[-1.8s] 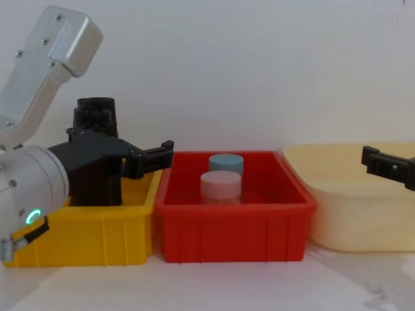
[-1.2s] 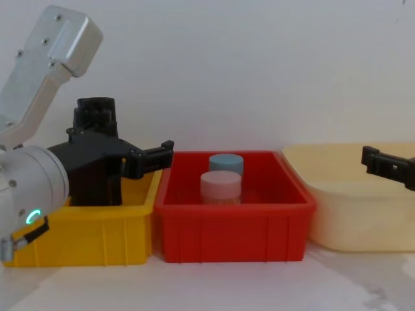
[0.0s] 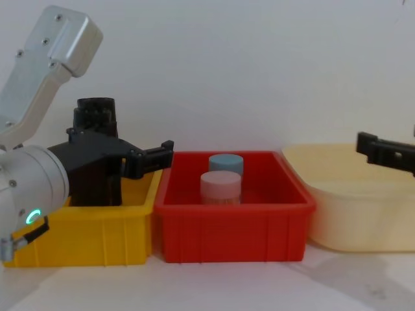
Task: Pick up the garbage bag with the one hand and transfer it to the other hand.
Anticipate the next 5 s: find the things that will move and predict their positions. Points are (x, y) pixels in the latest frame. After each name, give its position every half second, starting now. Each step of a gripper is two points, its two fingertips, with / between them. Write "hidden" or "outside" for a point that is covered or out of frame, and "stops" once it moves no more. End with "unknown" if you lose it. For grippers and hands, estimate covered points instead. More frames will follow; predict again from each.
pink-lidded toothpick jar: (221, 206) (221, 206) (221, 206) (221, 206) (221, 206) (221, 206) (221, 206) (222, 202) (241, 179) (296, 152) (351, 125)
right gripper: (361, 145)/(414, 131) (304, 150)/(356, 132) (247, 154)/(297, 133) (213, 166)/(259, 142) (199, 182)/(241, 155) (202, 189)/(242, 161) (204, 192)/(238, 167) (207, 188)/(234, 167) (228, 164)/(255, 144) (283, 136)/(312, 118) (338, 109)/(369, 91)

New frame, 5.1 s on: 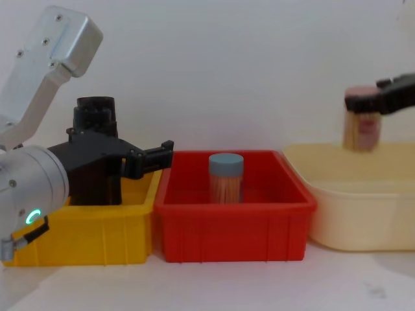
pink-lidded toothpick jar: (362, 119) (374, 155) (385, 191) stops
black garbage bag roll: (91, 174) (91, 174) (91, 174) (91, 174) (91, 174) (91, 174) (91, 174) (91, 174) (92, 174) (97, 172) (101, 157)
left gripper: (169, 155)/(112, 129) (169, 155)/(112, 129) (169, 155)/(112, 129) (174, 159)/(118, 132) (164, 169)/(103, 144) (126, 169)/(61, 145) (89, 160)/(30, 138) (89, 165)/(44, 147) (122, 167)/(81, 153) (128, 163)/(96, 153) (128, 147)/(107, 141)
right gripper: (349, 104)/(380, 86) (352, 126)/(388, 105) (355, 148)/(396, 123) (366, 145)/(411, 126) (375, 143)/(414, 127) (378, 143)/(414, 127) stops

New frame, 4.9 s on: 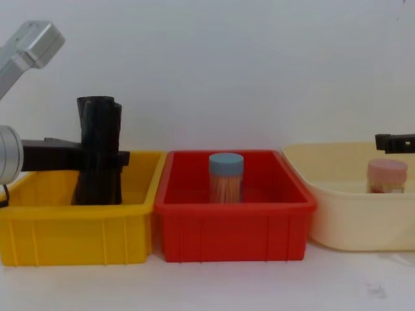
black garbage bag roll: (99, 169) (112, 111) (144, 71) (201, 65) (241, 67) (255, 67) stops
left gripper: (126, 158)/(104, 152) (138, 101)/(117, 98) (169, 63)/(148, 62) (225, 56)/(206, 56) (265, 57)/(247, 57) (279, 56)/(261, 56) (284, 56)/(265, 56) stops
right gripper: (379, 143)/(414, 127) (379, 143)/(414, 127) (379, 143)/(414, 127) (379, 143)/(414, 127) (372, 139)/(412, 124) (341, 123)/(384, 111) (293, 106)/(333, 96) (256, 100)/(291, 92) (230, 107)/(260, 99) (220, 116)/(247, 107) (221, 118)/(240, 111)

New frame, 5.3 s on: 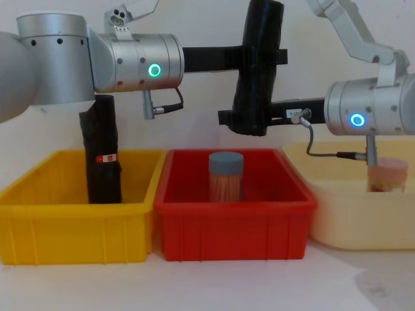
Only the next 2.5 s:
black garbage bag roll: (257, 67) (268, 65) (309, 67) (346, 163) (354, 162) (357, 161)
left gripper: (285, 56)/(267, 56) (293, 55)/(264, 56) (296, 54)/(259, 56) stops
right gripper: (222, 118)/(239, 111) (236, 115)/(253, 109) (279, 116)/(296, 110) (327, 132)/(344, 126) (340, 146)/(356, 137) (346, 141)/(362, 132)

